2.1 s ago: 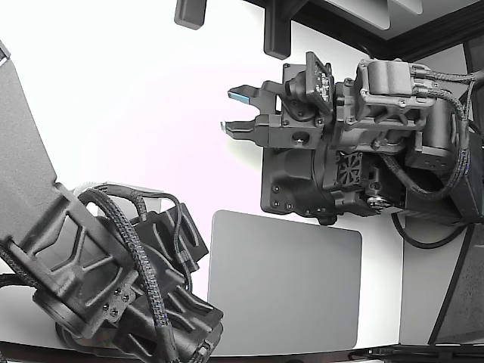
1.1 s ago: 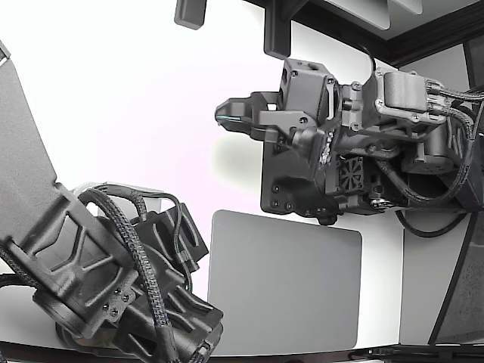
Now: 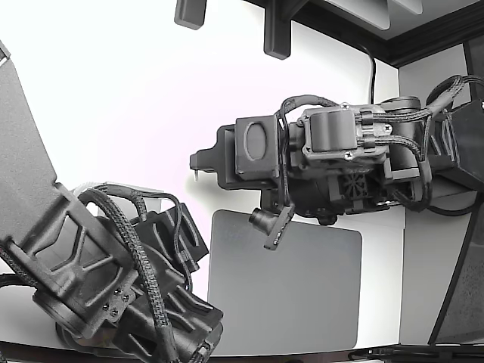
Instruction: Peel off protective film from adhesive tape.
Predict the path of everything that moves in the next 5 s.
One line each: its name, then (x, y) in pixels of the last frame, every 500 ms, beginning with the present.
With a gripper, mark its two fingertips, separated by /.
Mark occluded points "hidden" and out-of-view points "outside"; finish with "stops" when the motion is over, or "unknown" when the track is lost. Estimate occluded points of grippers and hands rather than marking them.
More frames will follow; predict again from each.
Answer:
right gripper: (191, 161)/(193, 163) (177, 160)/(180, 163) (172, 166)/(175, 168) (178, 170)/(181, 172) (174, 173)/(177, 174) (169, 175)/(172, 177) (165, 177)/(168, 179) stops

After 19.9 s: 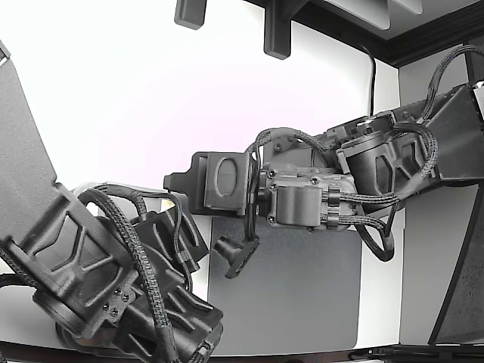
right gripper: (164, 182)/(167, 184) (165, 184)/(168, 185) (165, 185)/(168, 187) (167, 186)/(170, 187) (168, 188)/(171, 188) (168, 188)/(171, 188) (167, 188)/(170, 189) (166, 190)/(169, 190) (166, 191)/(169, 192) stops

